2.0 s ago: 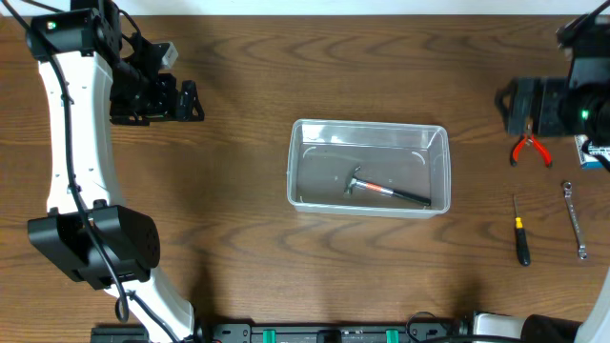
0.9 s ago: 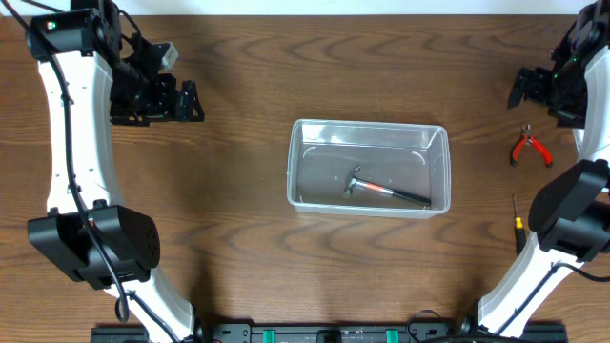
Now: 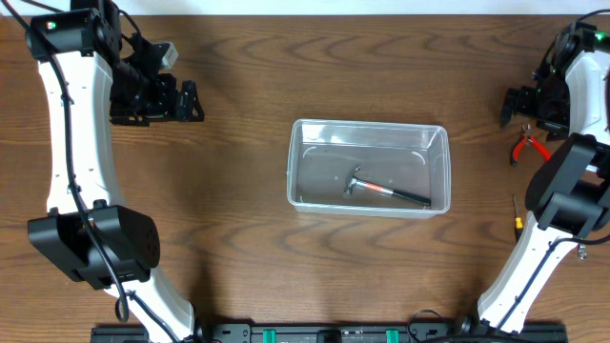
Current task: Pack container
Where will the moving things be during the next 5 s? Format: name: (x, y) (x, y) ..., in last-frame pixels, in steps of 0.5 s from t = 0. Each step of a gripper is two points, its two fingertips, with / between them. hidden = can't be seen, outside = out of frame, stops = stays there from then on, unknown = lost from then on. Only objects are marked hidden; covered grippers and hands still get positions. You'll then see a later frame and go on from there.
red-handled pliers: (530, 148) (530, 148) (530, 148) (530, 148) (530, 148) (530, 148) (530, 148) (530, 148) (528, 147) (528, 146) (548, 109)
right gripper: (501, 126)/(549, 136) (498, 126)/(544, 137) (494, 131)/(540, 142) (490, 135)/(536, 146) (487, 141)/(533, 152) (487, 141)/(532, 152) (489, 141)/(532, 151) (495, 143)/(531, 150) (504, 146)/(528, 150) (507, 147)/(525, 150) (527, 112)/(546, 116)

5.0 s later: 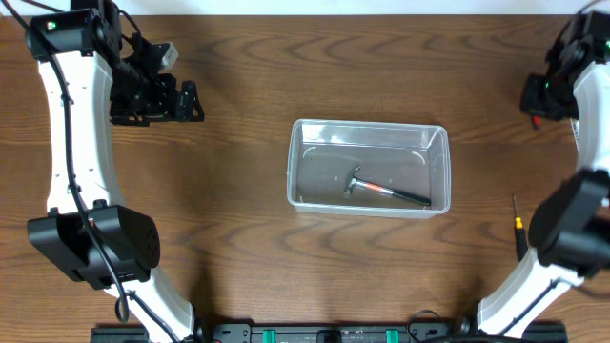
red-handled pliers: (548, 109) (443, 67) (382, 111) (371, 132) (365, 153) (363, 173) (363, 187) stops
right gripper: (527, 112)/(546, 116) (435, 88)/(452, 72) (383, 128)/(393, 111) (370, 147)/(378, 131) (364, 166)/(372, 150) (361, 178)/(371, 160) (370, 173)/(388, 147) (395, 152)/(427, 115) (419, 131)/(467, 84) (466, 218)/(558, 220) (478, 220)/(565, 221)

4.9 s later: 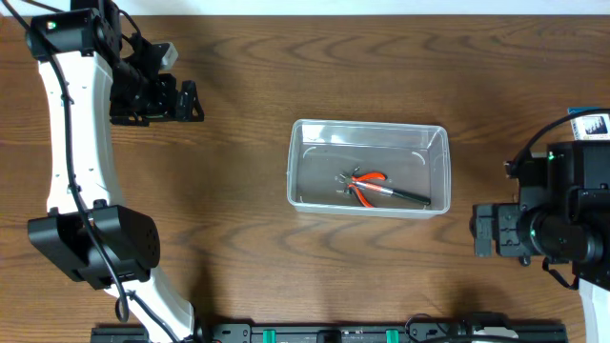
right gripper: (471, 225)/(560, 227) (508, 198)/(583, 198) (510, 206)/(581, 193) (511, 202)/(576, 193) (510, 206)/(570, 203) (508, 210)/(563, 211) (502, 216)/(555, 218) (496, 222)/(547, 224) (493, 226)/(541, 227) (490, 228)/(537, 229) (488, 228)/(535, 228)

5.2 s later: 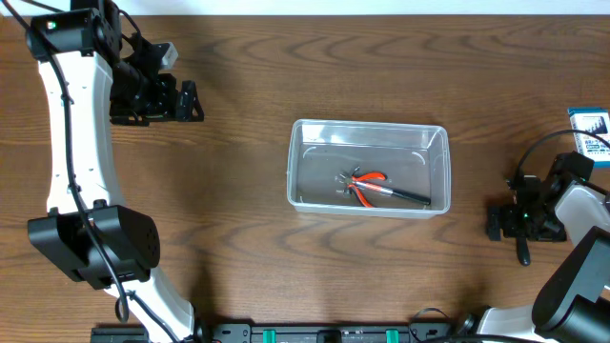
black and yellow screwdriver: (520, 232) (520, 232) (520, 232) (518, 232) (515, 232) (518, 207) (460, 156) (408, 118) (384, 134) (367, 151) (364, 160)
right gripper: (488, 227)/(534, 228) (488, 227)/(534, 228) (497, 228)/(526, 228) (504, 228)/(521, 227) (509, 228)/(518, 227) (513, 202)/(522, 201) (458, 158)/(466, 152) (410, 125)/(415, 116) (387, 140)/(389, 131) (371, 156)/(372, 148) (367, 165)/(368, 156)

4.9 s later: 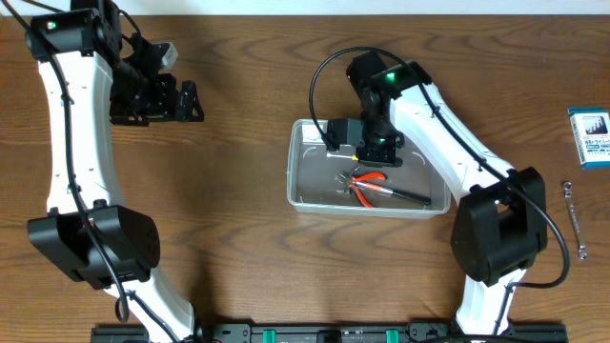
right gripper: (368, 164)/(369, 155) (365, 169)/(366, 161) (365, 169)/(366, 160) (365, 169)/(366, 160) (365, 170)/(367, 158) (362, 186)/(370, 146) (396, 161)/(417, 116) (541, 121)/(578, 114) (582, 93)/(608, 100) (590, 112)/(608, 122) (599, 131)/(608, 141)

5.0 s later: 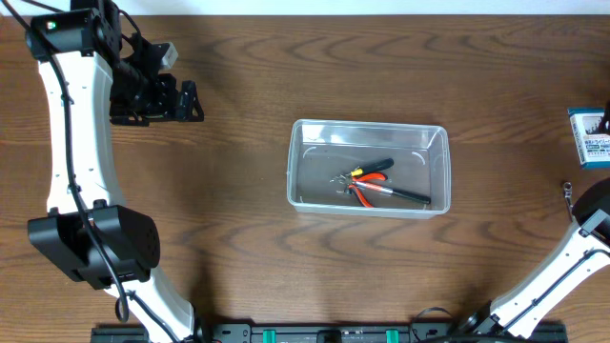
blue and white box: (592, 137) (592, 137) (592, 137) (592, 137) (592, 137) (591, 137) (591, 137) (591, 136) (584, 111) (559, 51) (457, 52)
right gripper: (599, 131)/(608, 141) (596, 115)/(608, 128) (578, 133)/(608, 142) (577, 134)/(608, 142) (575, 136)/(608, 143) (569, 143)/(608, 141) (571, 142)/(608, 140) (574, 141)/(608, 139) (566, 119)/(604, 116) (542, 65)/(582, 54) (451, 73)/(480, 47)

